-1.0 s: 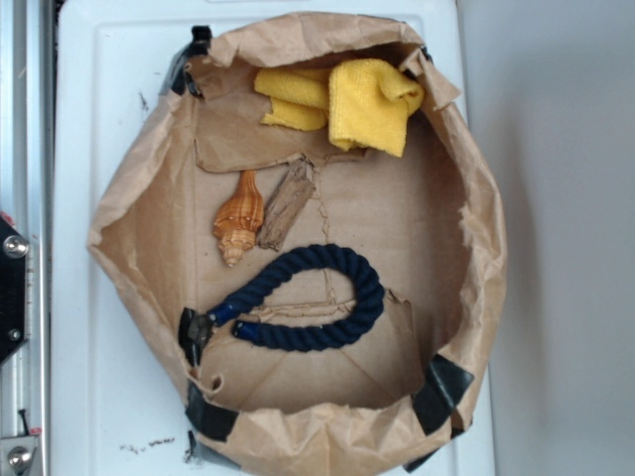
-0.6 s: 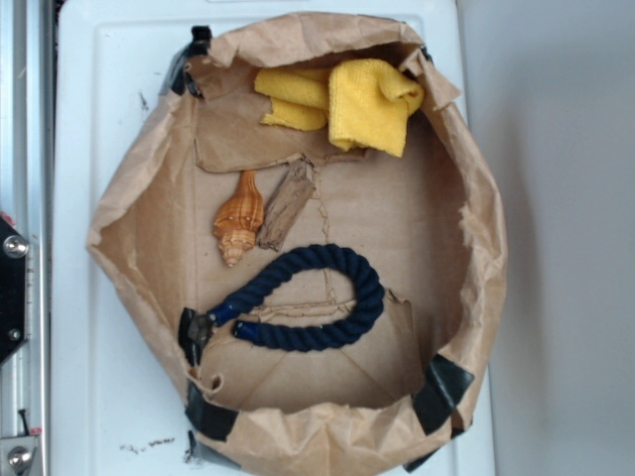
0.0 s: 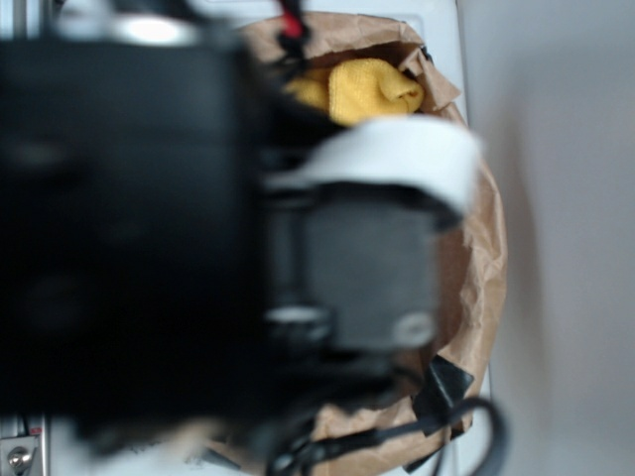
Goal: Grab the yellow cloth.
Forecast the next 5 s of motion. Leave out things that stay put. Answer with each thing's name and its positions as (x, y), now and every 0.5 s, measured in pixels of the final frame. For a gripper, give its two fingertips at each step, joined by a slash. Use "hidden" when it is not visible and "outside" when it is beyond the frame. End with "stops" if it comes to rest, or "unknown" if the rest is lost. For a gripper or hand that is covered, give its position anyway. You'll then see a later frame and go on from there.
black robot gripper: (268, 288)/(342, 283) (302, 272)/(360, 264) (279, 275)/(334, 266) (283, 247)/(327, 239) (342, 171)/(385, 165) (354, 130)/(395, 130) (354, 127)/(392, 130) (364, 122)/(391, 127) (363, 125)/(381, 129) (345, 144)/(366, 143) (302, 161)/(337, 154)

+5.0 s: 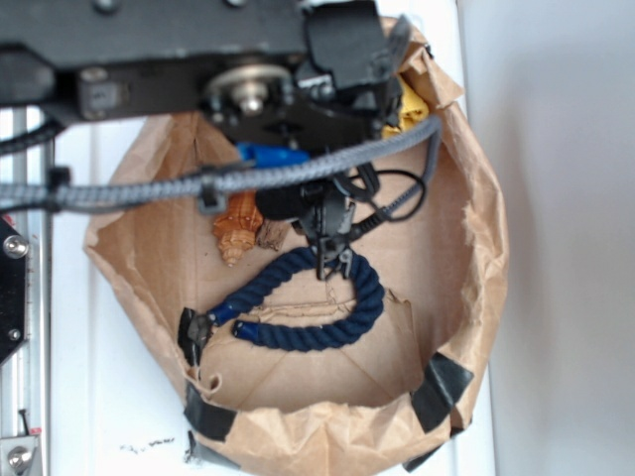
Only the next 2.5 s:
black robot gripper: (302, 161)/(337, 154) (318, 142)/(355, 139) (334, 124)/(373, 124) (349, 111)/(387, 115) (360, 122)/(383, 128) (363, 134)/(381, 135)

